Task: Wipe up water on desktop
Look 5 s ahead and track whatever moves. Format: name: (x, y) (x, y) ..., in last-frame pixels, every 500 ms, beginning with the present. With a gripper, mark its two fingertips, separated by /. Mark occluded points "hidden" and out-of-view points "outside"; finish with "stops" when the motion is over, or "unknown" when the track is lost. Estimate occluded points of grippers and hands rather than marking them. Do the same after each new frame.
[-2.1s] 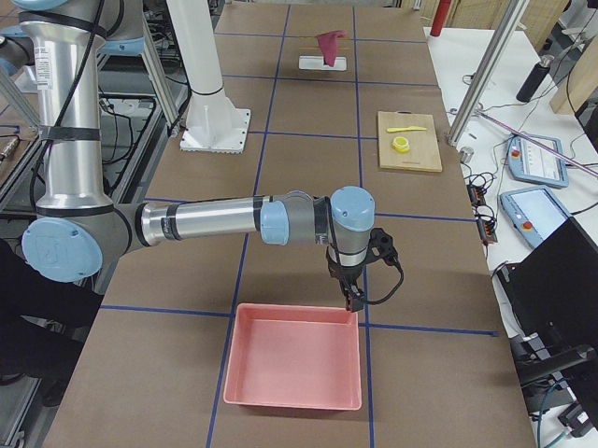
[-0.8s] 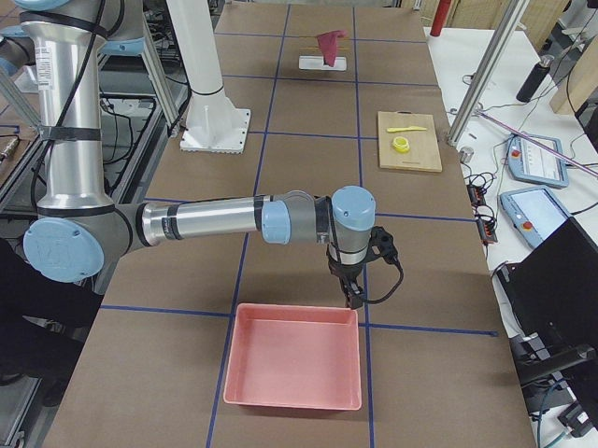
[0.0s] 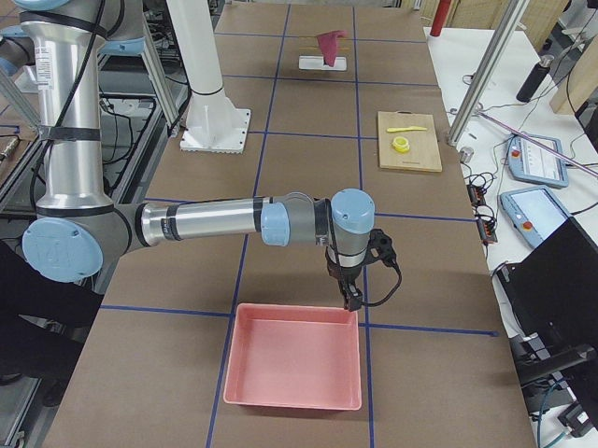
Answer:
robot's left gripper: outside/(333, 5) outside/(333, 3) outside/(335, 2) (340, 6)/(341, 10) (338, 20)/(340, 26) (334, 29)/(336, 37) (333, 33)/(334, 41) (332, 35)/(334, 43) (332, 36)/(333, 43) (333, 40)/(333, 41) (342, 36)/(342, 37)

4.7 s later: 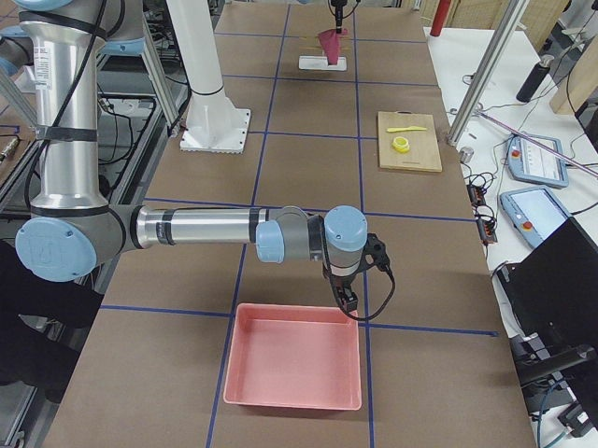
pink cloth: (331, 45) (335, 55) (339, 66) (342, 75) (340, 83) (339, 91) (332, 89) (325, 88) (319, 87) (318, 88) (320, 102)
robot's left gripper: (334, 39)/(334, 39) (349, 38)/(349, 38) (348, 53)/(348, 54) (349, 65)/(349, 65) (349, 74)/(349, 74) (346, 77)/(346, 77) (340, 78)/(340, 78) (330, 74)/(330, 74) stops
robot's right gripper: (330, 275)/(344, 305) (331, 273)/(345, 304) (336, 264)/(351, 294) (338, 191)/(348, 217) (333, 131)/(341, 153) (320, 95)/(333, 112) (313, 87)/(328, 101) (309, 87)/(325, 100) (305, 85)/(320, 98) (309, 89)/(316, 95) (312, 91)/(313, 92)

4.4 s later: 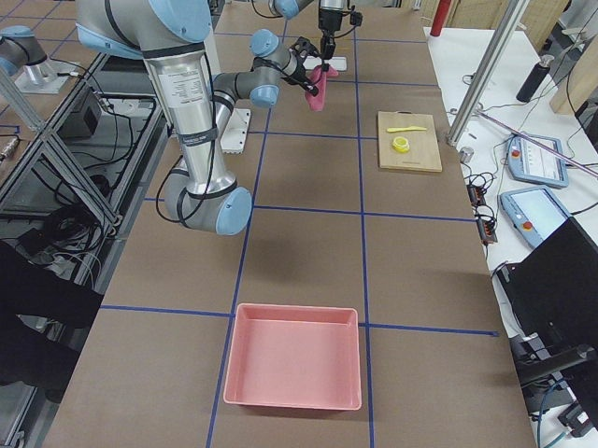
pink cloth: (318, 86) (319, 101) (321, 115) (323, 130) (326, 153) (328, 178) (330, 208) (322, 196) (308, 157) (307, 172) (307, 190)
robot's left gripper: (327, 73)/(327, 73) (327, 73)/(328, 73) (339, 56)/(345, 57) (342, 40)/(350, 40) stops
robot's right gripper: (308, 88)/(317, 95) (312, 91)/(313, 92) (312, 105)/(313, 106) (315, 132)/(316, 133) (318, 148)/(318, 150) (320, 182)/(320, 184) (322, 221)/(323, 223) (316, 200)/(316, 202) (299, 155)/(299, 156) (290, 146)/(290, 148) (296, 182)/(297, 183)

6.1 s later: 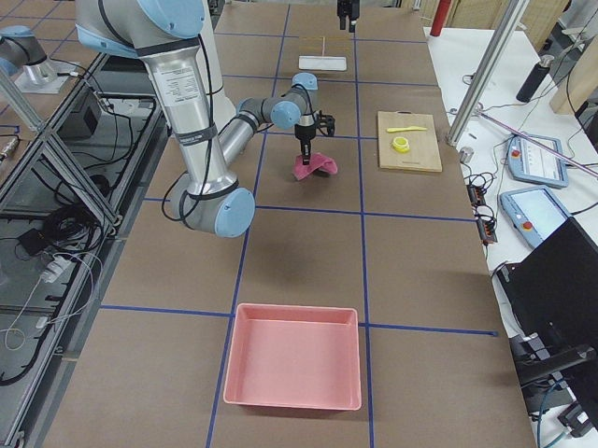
pink cloth: (315, 165) (314, 161) (314, 168) (319, 200) (323, 231) (312, 272) (298, 316) (284, 357) (285, 371) stops
robot's left gripper: (342, 34)/(351, 35) (352, 16)/(357, 20) outside/(351, 5) outside outside outside/(334, 2) stops
robot's right gripper: (305, 165)/(306, 166) (303, 144)/(303, 145) (305, 169)/(305, 171) (307, 201)/(308, 203) (314, 228)/(314, 230) (295, 281)/(295, 284) (272, 330)/(272, 334) (271, 349)/(270, 358) (286, 331)/(285, 368) (312, 311)/(313, 346) (322, 298)/(324, 332)

